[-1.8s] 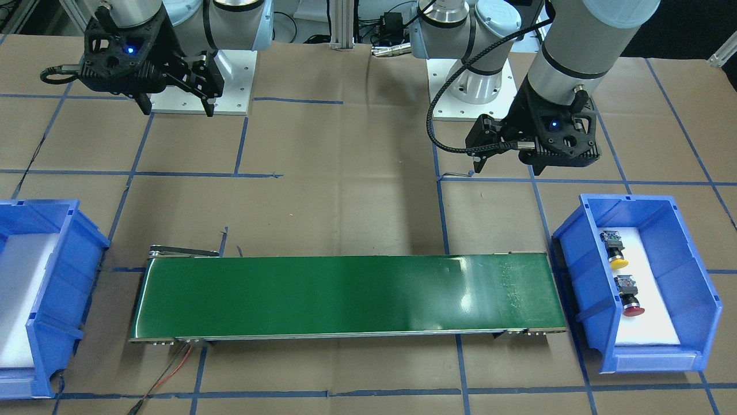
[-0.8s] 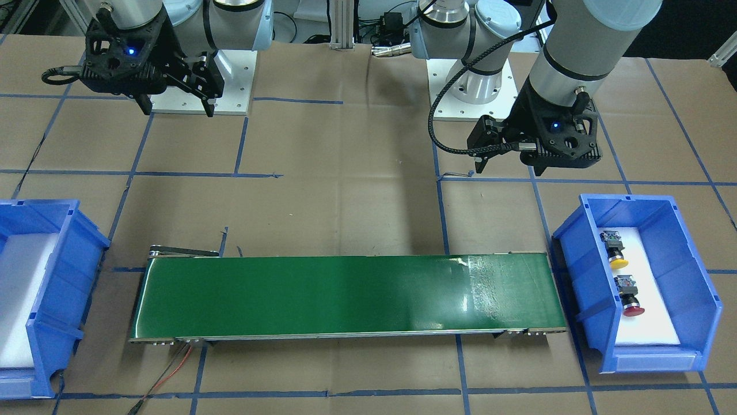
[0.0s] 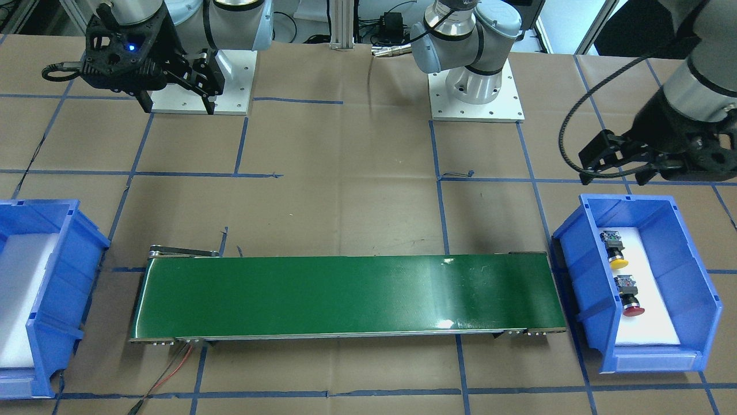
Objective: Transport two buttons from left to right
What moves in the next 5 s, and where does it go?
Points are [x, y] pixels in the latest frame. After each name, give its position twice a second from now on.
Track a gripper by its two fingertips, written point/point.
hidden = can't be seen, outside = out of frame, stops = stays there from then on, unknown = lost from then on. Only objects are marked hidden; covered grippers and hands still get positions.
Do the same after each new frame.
yellow push button: [614, 250] [614, 250] [614, 250] [614, 250] [614, 250] [614, 250] [615, 251] [616, 251] [630, 247] [663, 239] [695, 230]
robot's left gripper: [634, 181]/[583, 181] [700, 177]/[652, 175] [703, 203]/[657, 201] [673, 237]/[630, 235] [645, 247]/[606, 245] [633, 247]/[595, 246] [631, 244]/[594, 243] [626, 243]/[594, 242] [621, 246]/[604, 246] [645, 244]/[627, 244] [694, 221]/[674, 220]

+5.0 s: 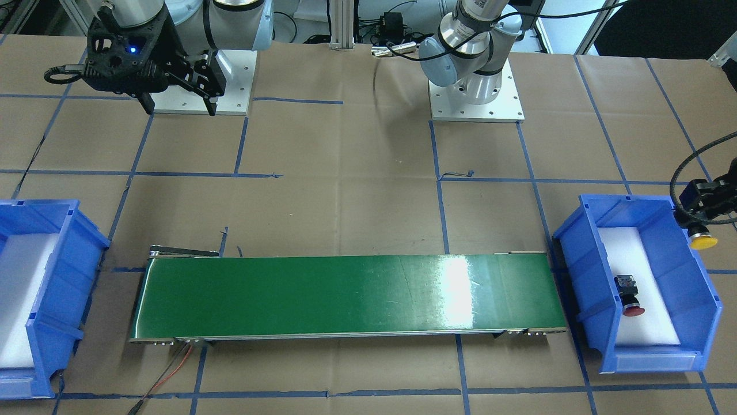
yellow push button: [698, 229] [638, 248] [578, 266] [529, 281] [520, 286] [511, 290] [502, 294] [491, 294] [479, 294] [467, 294] [456, 294]
robot's left gripper: [696, 220]/[676, 219] [665, 233]/[642, 231] [580, 245]/[557, 244] [534, 270]/[513, 270] [517, 275]/[498, 275] [516, 282]/[496, 282] [523, 283]/[492, 283] [559, 266]/[509, 268] [590, 235]/[535, 236] [674, 236]/[620, 237] [725, 239]/[674, 240]

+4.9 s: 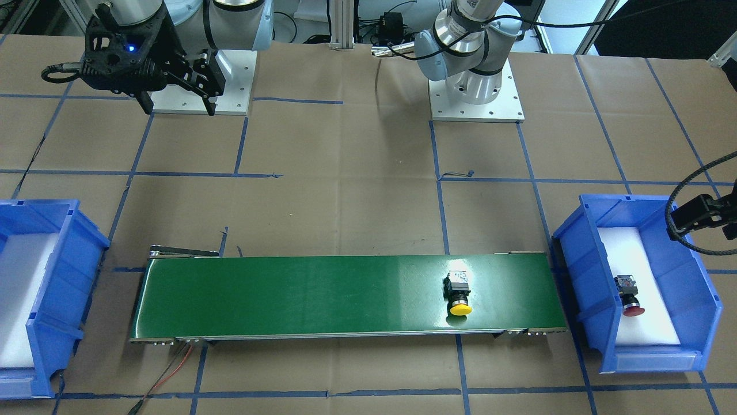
yellow push button: [458, 294] [447, 294] [435, 294] [424, 294] [413, 295] [402, 295] [391, 295] [379, 295] [367, 296] [355, 296] [343, 296]
red push button: [628, 295] [628, 295] [628, 295] [628, 295] [628, 295] [628, 295] [628, 295] [631, 293] [641, 285] [651, 276] [644, 271]
robot's left gripper: [721, 235]/[670, 236] [711, 263]/[664, 263] [688, 284]/[643, 284] [664, 290]/[621, 290] [658, 293]/[617, 293] [651, 296]/[611, 297] [645, 297]/[607, 297] [635, 298]/[617, 298] [663, 289]/[645, 289] [698, 263]/[677, 263] [652, 270]/[629, 270]
robot's right gripper: [212, 114]/[154, 112] [212, 114]/[155, 112] [213, 114]/[156, 112] [213, 114]/[156, 112] [213, 125]/[156, 123] [215, 169]/[159, 167] [222, 191]/[167, 187] [222, 204]/[168, 200] [227, 224]/[175, 220] stops

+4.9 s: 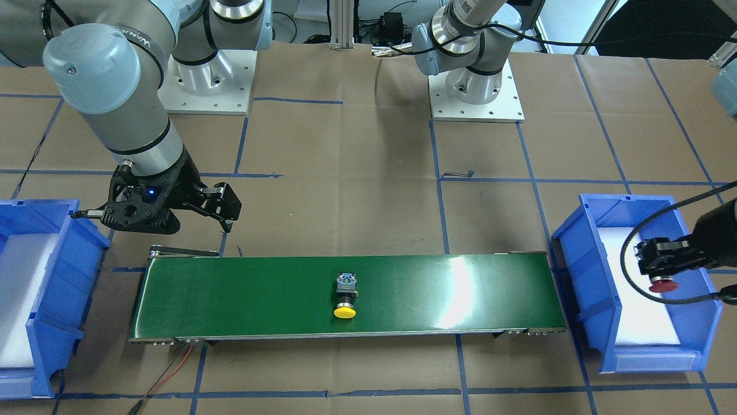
yellow push button: [346, 296] [334, 296] [322, 296] [310, 296] [298, 297] [286, 297] [274, 298] [261, 298] [249, 298] [237, 299] [217, 298]
red push button: [659, 270] [588, 274] [536, 279] [527, 286] [527, 288] [520, 289] [509, 288] [497, 289] [486, 289] [474, 289] [463, 289]
robot's left gripper: [668, 268]/[646, 268] [578, 272]/[555, 273] [544, 277]/[523, 277] [534, 286]/[515, 285] [537, 289]/[517, 289] [560, 289]/[514, 290] [579, 272]/[528, 274] [571, 210]/[517, 214] [553, 177]/[498, 181] [546, 176]/[492, 180] [542, 175]/[488, 179]
robot's right gripper: [228, 228]/[176, 224] [229, 233]/[177, 229] [229, 244]/[178, 240] [229, 250]/[178, 247] [229, 252]/[178, 249] [234, 256]/[184, 253] [253, 267]/[206, 266] [251, 288]/[204, 286] [254, 297]/[207, 294] [256, 297]/[211, 294] [248, 297]/[215, 295]

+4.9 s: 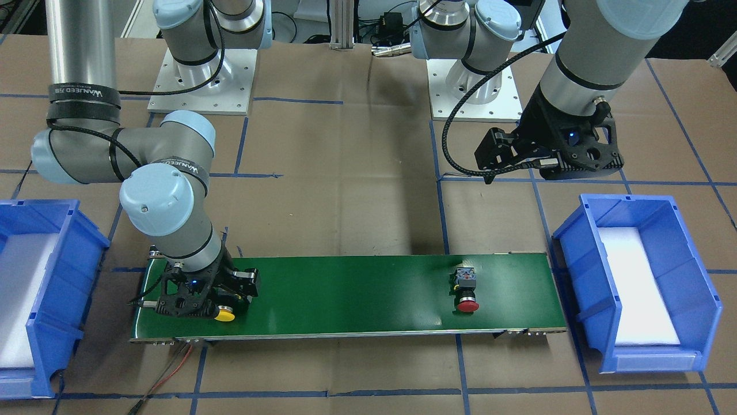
yellow push button: [227, 300] [179, 294] [131, 287] hidden hidden hidden [14, 265] [23, 264] [32, 263] stops
red push button: [465, 289] [454, 290] [443, 290] [431, 290] [421, 291] [411, 291] [401, 292] [390, 292] [379, 292] [369, 292] [359, 293]
robot's right gripper: [250, 298]/[212, 295] [238, 292]/[217, 291] [188, 286]/[163, 286] [33, 260]/[4, 262] outside [8, 255]/outside [38, 264]/[15, 268] [38, 266]/[16, 270] [51, 260]/[29, 264] [55, 259]/[18, 265] [35, 254]/outside

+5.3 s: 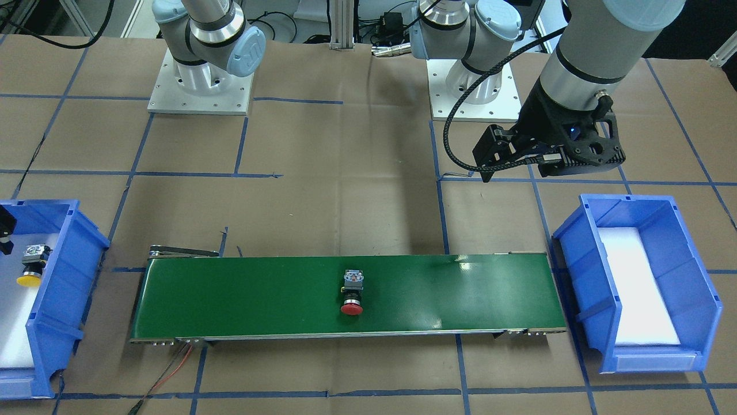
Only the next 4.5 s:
red push button: [352, 293] [341, 293] [331, 293] [320, 293] [311, 293] [301, 294] [291, 294] [281, 294] [269, 295] [258, 295]
robot's right gripper: [8, 252]/outside [20, 240]/outside [159, 231]/[99, 231] [193, 233]/[136, 231] [199, 238]/[144, 236] [213, 246]/[160, 245] [236, 257]/[187, 255] [261, 278]/[213, 279] [268, 290]/[221, 288] [270, 292]/[225, 290]

